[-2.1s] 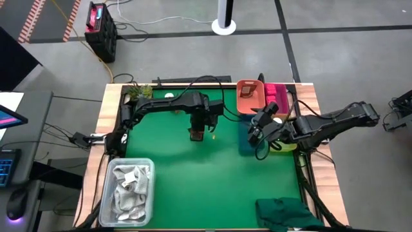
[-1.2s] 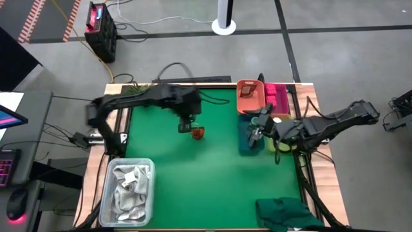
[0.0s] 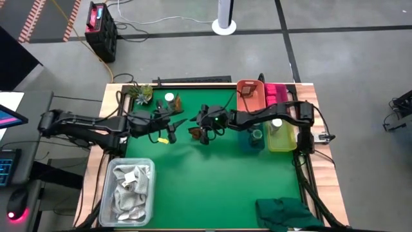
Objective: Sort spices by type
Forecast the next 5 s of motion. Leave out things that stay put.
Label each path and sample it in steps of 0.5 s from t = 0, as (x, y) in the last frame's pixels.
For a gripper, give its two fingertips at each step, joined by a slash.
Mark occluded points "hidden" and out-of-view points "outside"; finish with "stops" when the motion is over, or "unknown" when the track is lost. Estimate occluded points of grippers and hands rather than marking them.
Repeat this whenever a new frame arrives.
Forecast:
reddish-brown spice packet: (196, 133) (196, 131) (225, 108) (242, 105) (244, 105) (243, 105) hidden hidden hidden hidden hidden
robot's left gripper: (185, 112)/(187, 119) (183, 112)/(186, 119) (182, 112)/(185, 118) (182, 111)/(185, 117) (182, 111)/(185, 117) (182, 111)/(185, 117) (182, 111)/(185, 117) (173, 99)/(177, 105) (175, 92)/(180, 96) (175, 93)/(183, 99) (172, 98)/(180, 104)
robot's right gripper: (189, 133)/(190, 121) (194, 126)/(194, 125) (223, 101)/(223, 101) (243, 89)/(243, 89) (248, 93)/(248, 93) (246, 95)/(247, 94) (241, 96)/(248, 92) (226, 105)/(231, 98) (220, 113)/(224, 105) (220, 116)/(224, 109) (219, 117)/(224, 109)

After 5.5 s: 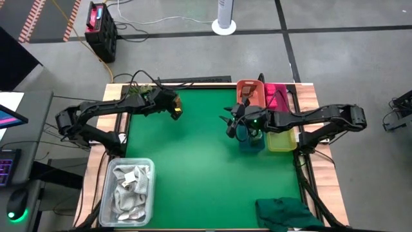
orange-brown spice packet: (177, 103) (187, 111) (200, 129) (207, 135) (209, 135) (211, 135) (210, 135) hidden (247, 108) stops
robot's left gripper: (174, 100)/(177, 102) (184, 108)/(184, 108) (194, 125)/(194, 125) (201, 137)/(201, 137) (203, 136)/(203, 136) (203, 133)/(203, 133) (203, 128)/(203, 130) (204, 121)/(205, 128) (204, 117)/(206, 123) stops
robot's right gripper: (219, 117)/(224, 109) (221, 120)/(225, 112) (212, 131)/(214, 121) (206, 141)/(207, 131) (207, 141)/(208, 130) (210, 139)/(210, 131) (211, 134)/(211, 134) (229, 108)/(229, 108) (257, 89)/(257, 89) (254, 91)/(254, 90) (254, 99)/(254, 99)

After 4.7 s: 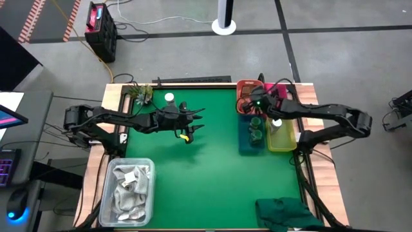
orange-brown spice packet: (247, 107) (248, 110) (252, 106) (255, 103) (256, 102) stops
robot's left gripper: (203, 118)/(205, 125) (203, 118)/(205, 124) (202, 117)/(203, 124) (200, 117)/(202, 123) (199, 117)/(200, 124) (181, 109)/(185, 114) (174, 96)/(178, 101) (172, 92)/(179, 103) (169, 95)/(176, 106) (172, 99)/(175, 106) (178, 112)/(180, 119)
robot's right gripper: (252, 93)/(253, 93) (252, 101)/(254, 100) (252, 98)/(259, 96) (261, 97)/(267, 95) (260, 95)/(266, 93) (252, 97)/(257, 93) (243, 105)/(247, 100) (243, 114)/(247, 108) (246, 114)/(250, 108) (246, 114)/(249, 108) (243, 120)/(246, 113)

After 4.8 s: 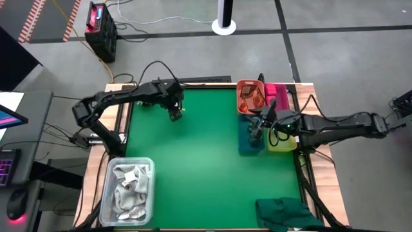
white-capped spice jar: hidden (190, 129) (205, 145) (209, 147) stops
robot's left gripper: (174, 105)/(177, 111) (187, 123)/(189, 130) (204, 138)/(204, 146) (207, 141)/(208, 149) (209, 138)/(209, 149) (207, 129)/(208, 141) (199, 118)/(202, 131) (195, 118)/(199, 130) (192, 117)/(195, 129) stops
robot's right gripper: (245, 116)/(249, 110) (237, 124)/(240, 117) (233, 132)/(235, 123) (235, 136)/(237, 128) (235, 136)/(237, 128) (230, 137)/(232, 129) (214, 146)/(216, 134) (206, 145)/(208, 131) (207, 147)/(209, 133) (206, 152)/(207, 138) (206, 151)/(207, 139)

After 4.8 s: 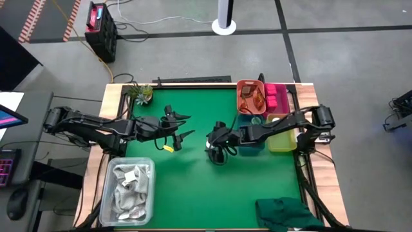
white-capped spice jar: (210, 147) hidden hidden hidden (273, 140) (275, 138) (277, 136) (277, 138) (278, 138) (281, 141) (282, 142)
robot's right gripper: (205, 152)/(207, 138) (210, 148)/(211, 139) (227, 143)/(229, 134) (251, 152)/(253, 144) (271, 137)/(278, 131) (275, 133)/(282, 128) (273, 132)/(280, 127) (270, 134)/(278, 129) (269, 135)/(278, 129) (267, 137)/(275, 131) (261, 126)/(266, 116)

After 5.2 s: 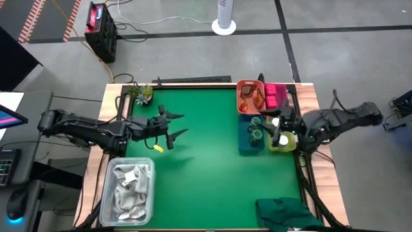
robot's left gripper: (185, 117)/(188, 129) (172, 106)/(177, 117) (167, 113)/(171, 123) (163, 120)/(166, 130) (163, 129)/(165, 140) (161, 132)/(161, 144) stops
robot's right gripper: (256, 123)/(260, 113) (233, 117)/(235, 106) (250, 115)/(251, 105) (266, 114)/(268, 105) (264, 117)/(266, 109) (264, 122)/(265, 113) (265, 119)/(266, 110) (261, 123)/(263, 115) (260, 131)/(262, 123) stops

